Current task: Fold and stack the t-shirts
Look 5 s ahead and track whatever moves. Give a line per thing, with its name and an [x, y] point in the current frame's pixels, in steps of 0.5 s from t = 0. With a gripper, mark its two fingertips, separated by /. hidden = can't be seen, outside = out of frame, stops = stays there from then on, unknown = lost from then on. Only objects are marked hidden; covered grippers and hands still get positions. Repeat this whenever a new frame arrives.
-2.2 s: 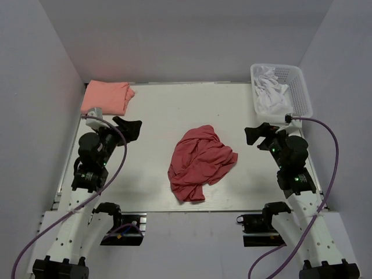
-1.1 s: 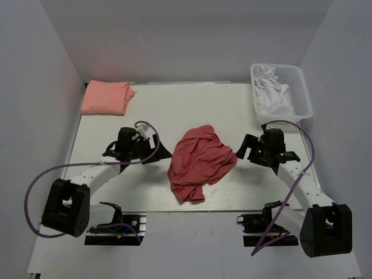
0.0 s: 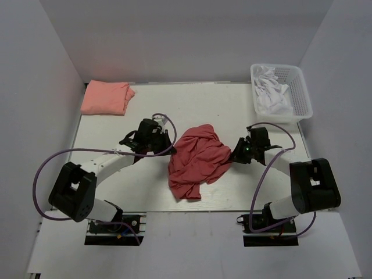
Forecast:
red t-shirt: [198, 160] [202, 142] [206, 114] [206, 124] [198, 145] [195, 147] [195, 147] [195, 147] [195, 147] [194, 146] [195, 143]
robot's left gripper: [176, 151]/[176, 151] [167, 121]/[167, 121] [130, 94]/[130, 94] [135, 101]/[135, 101] [152, 141]/[152, 141] [149, 126]/[167, 121] [139, 162]/[156, 155] [145, 169]/[160, 162] [150, 160]/[150, 160] [145, 159]/[145, 159] [141, 145]/[141, 145]
robot's right gripper: [228, 158]/[230, 159] [244, 126]/[244, 126] [282, 92]/[282, 92] [271, 98]/[271, 98] [242, 133]/[242, 133] [230, 122]/[246, 126] [206, 146]/[220, 144] [172, 163]/[185, 154] [171, 166]/[184, 154] [172, 166]/[178, 159] [186, 144]/[186, 144]

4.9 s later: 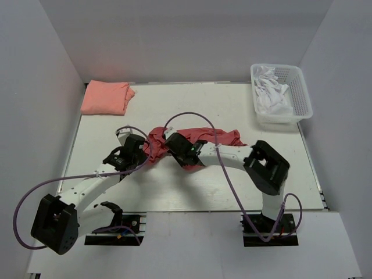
red t-shirt: [194, 146] [198, 133] [203, 121] [208, 129] [218, 168] [209, 176] [193, 169] stops
robot's left gripper: [142, 155]/[142, 155] [131, 122]/[131, 122] [102, 101]/[102, 101] [58, 104]/[58, 104] [67, 108]/[67, 108] [128, 135]/[128, 135] [118, 134]/[118, 134] [104, 141]/[117, 129] [118, 118]/[135, 108] [188, 156]/[204, 163] [206, 174]/[218, 185]
robot's right gripper: [182, 158]/[182, 158] [234, 97]/[234, 97] [306, 71]/[306, 71] outside outside [260, 114]/[260, 114] [263, 107]/[263, 107] [257, 100]/[274, 104] [254, 109]/[274, 116] [233, 173]/[248, 180] [232, 177]/[247, 185]

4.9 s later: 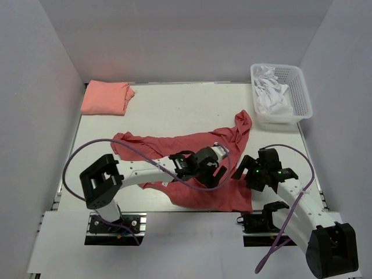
red t-shirt: [191, 167] [191, 167] [191, 166] [191, 161] [189, 152] [185, 146] [185, 146] [186, 147] [188, 148] [190, 150] [193, 152]
robot's left gripper: [204, 172]/[217, 183] [207, 180]/[213, 185] [208, 156]/[208, 156] [196, 86]/[196, 86] [166, 78]/[180, 78] [167, 69]/[184, 69] [167, 64]/[185, 65] [155, 106]/[173, 105] [138, 152]/[155, 145] [137, 150]/[153, 143] [172, 109]/[187, 106]
robot's right gripper: [232, 177]/[246, 185] [233, 177]/[247, 185] [233, 177]/[247, 185] [229, 174]/[243, 181] [227, 172]/[240, 178] [228, 172]/[242, 177] [230, 175]/[245, 179] [228, 141]/[244, 145] [213, 134]/[229, 137] [214, 161]/[229, 163] [193, 200]/[206, 194]

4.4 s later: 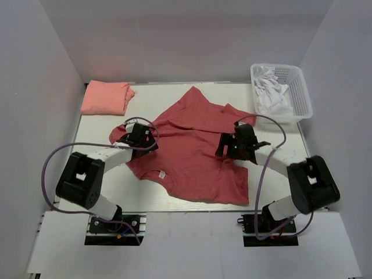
red t-shirt: [189, 149] [192, 152] [195, 154] [197, 156] [191, 154] [185, 153] [183, 152] [184, 152] [188, 148] [190, 144] [189, 143]
robot's left gripper: [137, 154]/[153, 146] [166, 114]/[181, 111] [172, 105]/[188, 104] [159, 112]/[177, 110] [164, 140]/[181, 139] [139, 142]/[156, 141] [137, 124]/[155, 125] [142, 145]/[159, 144] [140, 151]/[157, 149] [139, 149]/[156, 147] [135, 146]/[153, 145]
robot's right gripper: [216, 154]/[231, 156] [199, 194]/[213, 191] [180, 194]/[193, 184] [208, 153]/[227, 153] [233, 146]/[251, 151] [233, 144]/[250, 149] [227, 131]/[243, 135] [232, 138]/[244, 141] [244, 130]/[244, 130] [247, 111]/[250, 111] [241, 110]/[252, 110]

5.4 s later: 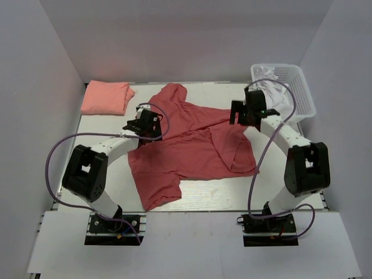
robot's left gripper: [138, 138]/[155, 136] [142, 162]/[159, 157] [140, 172]/[157, 165] [129, 170]/[145, 161] [141, 142]/[158, 135] [147, 157]/[164, 152] [147, 160]/[163, 155] [147, 159]/[163, 154] [146, 156]/[163, 151] stops
robot's right gripper: [231, 121]/[248, 122] [234, 158]/[251, 161] [223, 160]/[238, 162] [219, 154]/[234, 156] [217, 154]/[231, 157] [215, 161]/[229, 165] [209, 156]/[221, 159] [219, 155]/[219, 155] [235, 138]/[235, 138] [240, 132]/[253, 134] [228, 139]/[245, 142]

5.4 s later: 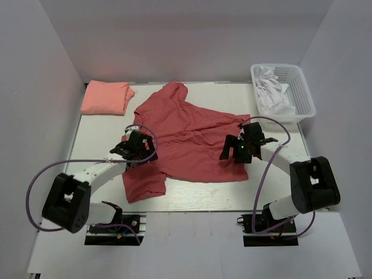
red t-shirt: [181, 143] [181, 136] [182, 130] [183, 128] [183, 128] [183, 128] [183, 128] [183, 128] [183, 128] [182, 125] [182, 115]
robot's left gripper: [136, 161]/[154, 156] [138, 147]/[154, 141] [130, 145]/[147, 136] [118, 186]/[130, 172] [121, 184]/[130, 175] [124, 179]/[132, 171] [133, 173]/[133, 172] [134, 171]/[134, 171] [134, 172]/[134, 172] [134, 157]/[134, 157] [113, 108]/[113, 108]
robot's right gripper: [220, 158]/[235, 161] [227, 141]/[242, 146] [232, 131]/[248, 134] [230, 139]/[246, 142] [232, 142]/[248, 145] [234, 146]/[251, 150] [237, 150]/[254, 155] [235, 163]/[252, 169] [232, 156]/[242, 160] [237, 154]/[237, 154] [251, 106]/[251, 106]

